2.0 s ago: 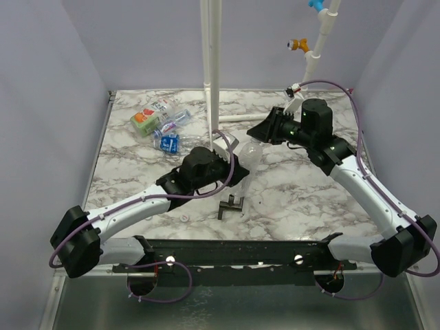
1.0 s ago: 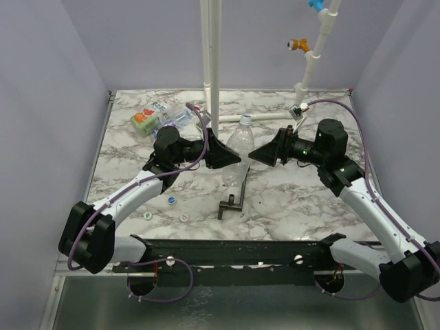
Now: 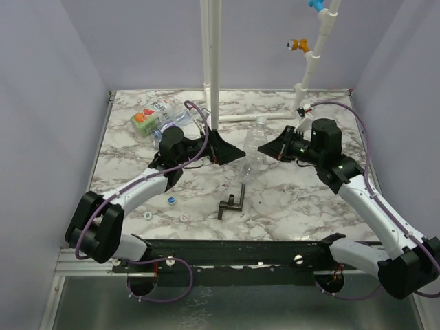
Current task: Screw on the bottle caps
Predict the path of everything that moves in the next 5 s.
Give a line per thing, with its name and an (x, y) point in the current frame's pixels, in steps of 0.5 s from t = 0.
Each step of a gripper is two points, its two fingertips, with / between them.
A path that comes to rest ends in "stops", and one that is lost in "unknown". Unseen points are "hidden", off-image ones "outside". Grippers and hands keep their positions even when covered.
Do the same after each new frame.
clear unlabelled bottle: (253, 151) (278, 147) (303, 143) (324, 133) (331, 116) (331, 111) (326, 111) (314, 88) (288, 78) (265, 97) (263, 100)
robot's left gripper: (236, 147)/(245, 152) (208, 143)/(228, 147) (185, 147)/(208, 147) (180, 148)/(204, 147) (181, 146)/(205, 145) (182, 147)/(205, 146) (182, 147)/(206, 146) (182, 147)/(205, 146) (183, 147)/(206, 147) (188, 143)/(211, 142) (189, 135)/(212, 135)
robot's right gripper: (262, 148)/(262, 148) (309, 145)/(310, 145) (312, 135)/(312, 135) (326, 127)/(326, 128) (328, 113)/(329, 113) (327, 121)/(327, 121) (322, 126)/(330, 129) (320, 129)/(332, 133) (325, 85)/(341, 93) (310, 98)/(319, 109) (284, 107)/(291, 120)

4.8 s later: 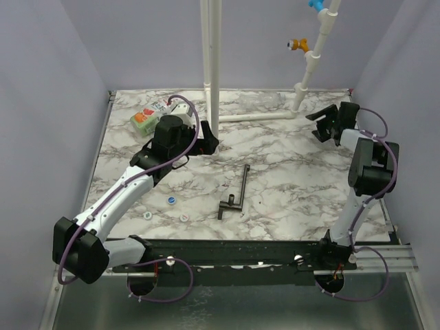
clear unlabelled bottle: (263, 100) (263, 100) (263, 103) (263, 101) (262, 98) (261, 91) (261, 89) (260, 89) (261, 87) (263, 85) (265, 91)
white pipe frame with taps: (256, 81) (256, 81) (256, 81) (256, 81) (256, 81) (256, 81) (256, 81) (256, 81) (259, 81) (264, 82) (267, 83)
robot's left gripper: (195, 140)/(217, 140) (183, 134)/(207, 133) (181, 137)/(205, 137) (180, 138)/(204, 138) (178, 139)/(202, 139) (175, 140)/(200, 141) (174, 141)/(199, 141) (173, 140)/(198, 141) stops
robot's right gripper: (307, 117)/(312, 131) (260, 91)/(268, 103) (259, 88)/(267, 100) (259, 96)/(267, 108) (256, 93)/(264, 106) (258, 96)/(260, 100) (258, 102)/(259, 103) (255, 85)/(258, 99) (258, 83)/(257, 95) (260, 85)/(260, 88) (258, 92)/(259, 95)

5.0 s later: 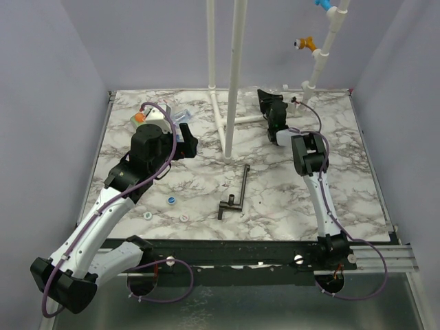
clear unlabelled bottle: (265, 91) (257, 92) (253, 101) (266, 109) (282, 118) (286, 124) (292, 121) (288, 120) (285, 119) stops
robot's right gripper: (258, 92)/(259, 95) (249, 96)/(250, 98) (243, 104)/(245, 105) (246, 111)/(250, 111) (278, 126)/(283, 126) (282, 131)/(286, 131) (286, 125)/(290, 125) (283, 124)/(287, 124) (280, 125)/(284, 125) (278, 126)/(286, 125) (275, 127)/(290, 126)

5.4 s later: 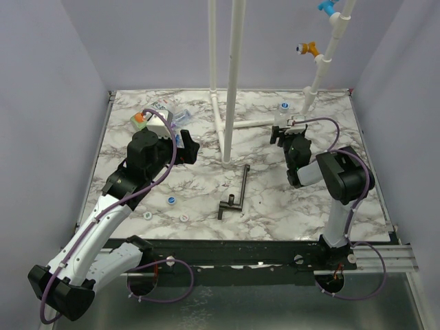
blue-labelled bottle: (177, 144) (177, 144) (177, 144) (177, 144) (177, 144) (178, 145) (179, 150) (180, 155) (158, 132) (136, 122) (122, 116)
robot's left gripper: (173, 141)/(198, 144) (173, 141)/(198, 144) (174, 142)/(199, 144) (174, 150)/(198, 148) (163, 160)/(176, 141) (175, 156)/(178, 135) (179, 147)/(179, 139) (176, 152)/(178, 150) (150, 133)/(153, 133) (125, 132)/(128, 131) (120, 128)/(124, 127)
robot's right gripper: (274, 126)/(292, 124) (274, 124)/(295, 123) (283, 123)/(306, 125) (282, 149)/(302, 157) (278, 171)/(298, 182) (279, 172)/(298, 183) (279, 170)/(298, 180) (273, 171)/(293, 178) (238, 195)/(255, 193) (190, 199)/(205, 193) (168, 200)/(180, 192)

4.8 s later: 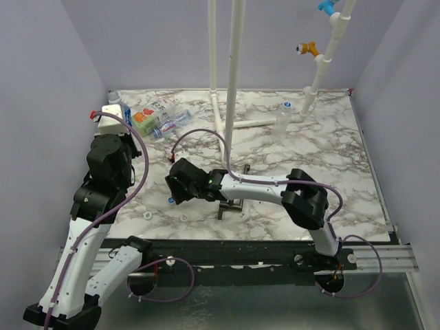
blue-labelled bottle: (123, 117) (120, 114) (130, 120) (169, 144) (207, 168) (219, 174) (225, 175) (229, 175) (232, 174) (235, 173) (238, 171)
robot's left gripper: (124, 131)/(127, 131) (120, 127)/(123, 127) (123, 127)/(127, 127) (183, 139)/(186, 141) (214, 171)/(215, 173) (216, 176)/(217, 179) (223, 177)/(224, 179) (227, 178)/(228, 180) (230, 178)/(231, 181) (235, 174)/(236, 177) (235, 171)/(236, 174)
robot's right gripper: (173, 197)/(186, 189) (166, 204)/(176, 196) (172, 200)/(176, 197) (211, 180)/(215, 179) (252, 174)/(256, 173) (256, 167)/(258, 166) (252, 161)/(254, 161) (252, 161)/(254, 161) (253, 163)/(256, 162) (256, 159)/(259, 159) (257, 157)/(261, 159)

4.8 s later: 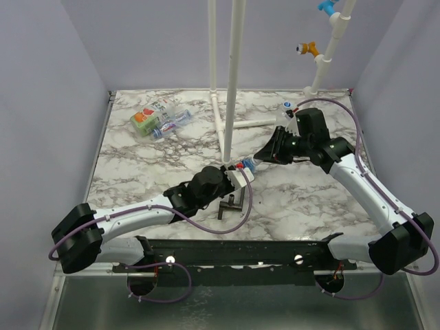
blue-labelled bottle: (237, 172) (240, 171) (246, 164) (250, 167) (247, 167) (244, 168) (243, 167) (243, 167) (248, 160) (254, 153) (256, 151)
robot's left gripper: (235, 173)/(236, 175) (236, 170)/(237, 173) (243, 164)/(245, 166) (248, 169)/(249, 171) (244, 165)/(245, 167) (241, 166)/(242, 168) (240, 164)/(241, 167) (239, 164)/(240, 166) (245, 159)/(247, 161) (252, 150)/(255, 152) (251, 149)/(254, 151)
robot's right gripper: (257, 157)/(260, 159) (258, 154)/(262, 157) (256, 139)/(272, 150) (263, 130)/(283, 134) (249, 136)/(263, 126) (247, 143)/(256, 130) (246, 140)/(252, 132) (248, 136)/(251, 133) (256, 129)/(260, 129) (268, 122)/(274, 124) (268, 122)/(274, 124)

